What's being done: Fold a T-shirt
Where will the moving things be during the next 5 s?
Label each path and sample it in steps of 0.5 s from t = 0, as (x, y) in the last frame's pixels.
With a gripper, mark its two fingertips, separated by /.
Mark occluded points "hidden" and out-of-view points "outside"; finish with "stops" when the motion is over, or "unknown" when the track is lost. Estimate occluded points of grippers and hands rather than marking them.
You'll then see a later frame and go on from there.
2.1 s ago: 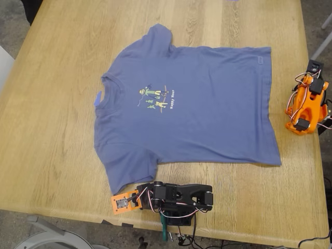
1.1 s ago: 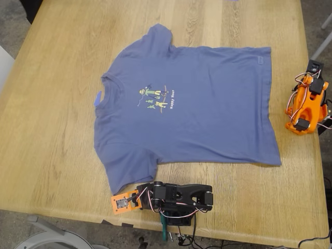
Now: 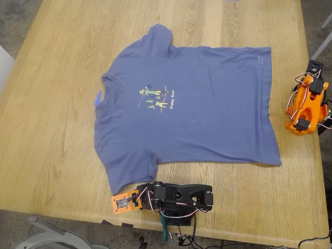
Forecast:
left gripper: (139, 189)/(140, 187) (139, 189)/(140, 187) (139, 189)/(140, 187) (139, 188)/(140, 186) (138, 187)/(139, 185) (136, 178)/(137, 172) (128, 173)/(131, 159) (121, 163)/(129, 148) (111, 145)/(121, 132) (100, 137)/(112, 124) (91, 135)/(106, 120)
right gripper: (295, 89)/(297, 87) (295, 89)/(297, 87) (295, 89)/(297, 87) (295, 89)/(297, 87) (295, 89)/(297, 87) (284, 77)/(287, 75) (273, 73)/(280, 69) (260, 77)/(269, 70) (233, 94)/(236, 83) (217, 103)/(219, 90) (211, 110)/(211, 97)

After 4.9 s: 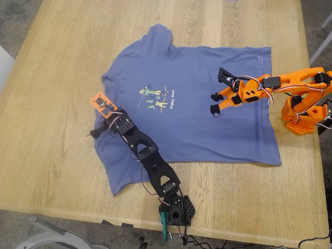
left gripper: (91, 134)/(106, 120) (91, 136)/(105, 122) (94, 135)/(106, 123) (97, 131)/(107, 121) (101, 129)/(110, 120) (107, 126)/(111, 121) (107, 125)/(111, 121) (109, 124)/(112, 121) (111, 124)/(114, 120) (114, 122)/(116, 119) (116, 121)/(118, 119)
right gripper: (211, 109)/(212, 97) (209, 110)/(210, 99) (205, 117)/(206, 106) (194, 123)/(195, 112) (193, 125)/(195, 114) (193, 125)/(195, 114) (191, 128)/(192, 117) (187, 130)/(189, 118) (185, 130)/(188, 118) (185, 131)/(188, 121) (188, 133)/(189, 128)

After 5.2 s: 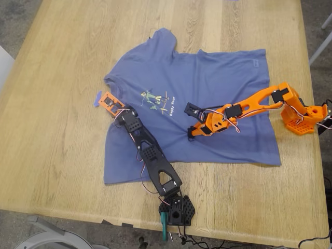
blue T-shirt: (187, 109) (187, 109) (190, 107) (194, 104) (198, 96) (208, 90) (217, 87) (220, 85) stops
left gripper: (117, 121)/(119, 118) (122, 116)/(124, 114) (129, 109)/(131, 107) (136, 102)/(138, 100) (151, 90)/(154, 88) (182, 81)/(185, 80) (215, 86)/(218, 87) (235, 98)/(239, 99) (241, 106)/(245, 107) (244, 114)/(248, 116) (238, 114)/(251, 121)
right gripper: (189, 134)/(189, 131) (189, 133)/(189, 130) (191, 127)/(191, 124) (195, 117)/(195, 115) (190, 102)/(190, 99) (200, 77)/(200, 75) (205, 64)/(205, 62) (207, 60)/(207, 58) stops

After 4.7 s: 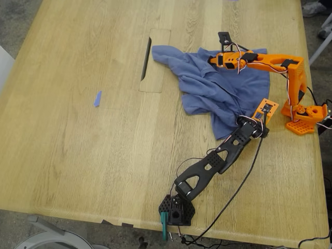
blue T-shirt: (222, 86) (222, 86) (222, 86) (221, 86) (219, 84) (215, 82) (209, 76) (210, 70) (213, 65) (217, 60) (224, 61)
left gripper: (246, 117)/(250, 120) (233, 112)/(252, 122) (240, 109)/(248, 117) (239, 107)/(243, 110) (231, 107)/(234, 110) (219, 103)/(223, 105) (206, 92)/(209, 93) (200, 75)/(203, 76) (200, 59)/(203, 60) (198, 49)/(202, 50) (199, 50)/(203, 51)
right gripper: (209, 62)/(209, 60) (209, 62)/(209, 60) (209, 62)/(209, 60) (208, 62)/(208, 60) (207, 61)/(207, 59) (208, 60)/(208, 58) (213, 55)/(213, 53) (220, 42)/(221, 40) (228, 24)/(229, 21) (240, 8)/(242, 5) (251, 1)/(253, 0)

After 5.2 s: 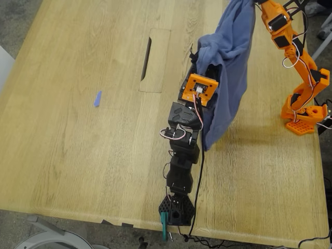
blue T-shirt: (226, 64) (237, 69) (256, 80) (275, 91) (256, 104) (240, 120) (230, 129) (223, 132) (218, 130) (211, 125) (204, 119)
left gripper: (200, 53)/(203, 54) (217, 56)/(221, 58) (238, 71)/(241, 73) (259, 85)/(262, 88) (238, 91)/(241, 93) (219, 101)/(222, 103) (207, 110)/(210, 111) (189, 114)/(192, 114) (174, 112)/(177, 111) (160, 105)/(163, 103) (152, 100)/(155, 99)
right gripper: (254, 0)/(257, 0) (275, 1)/(278, 0) (288, 10)/(290, 8) (302, 19)/(303, 15) (286, 38)/(287, 35) (273, 56)/(273, 53) (248, 68)/(248, 65) (230, 77)/(230, 74) (215, 78)/(215, 75) (202, 69)/(203, 66) (193, 63)/(195, 60)

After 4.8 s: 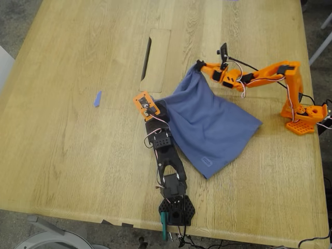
blue T-shirt: (208, 122) (198, 114) (198, 115) (199, 115) (200, 117) (203, 121) (206, 125) (208, 131) (209, 133) stops
left gripper: (155, 102)/(158, 101) (147, 96)/(150, 95) (151, 99)/(154, 98) (154, 102)/(157, 101) (161, 107)/(164, 107) (174, 118)/(177, 117) (187, 128)/(190, 128) (202, 140)/(205, 141) (209, 151)/(212, 152) (208, 158)/(211, 160) (205, 165)/(208, 167)
right gripper: (196, 66)/(197, 63) (190, 59)/(191, 56) (191, 58)/(193, 56) (193, 58)/(194, 56) (199, 63)/(200, 60) (212, 74)/(212, 71) (225, 85)/(225, 82) (234, 95)/(232, 92) (239, 101)/(238, 99) (243, 108)/(242, 106) (247, 116)/(245, 113)

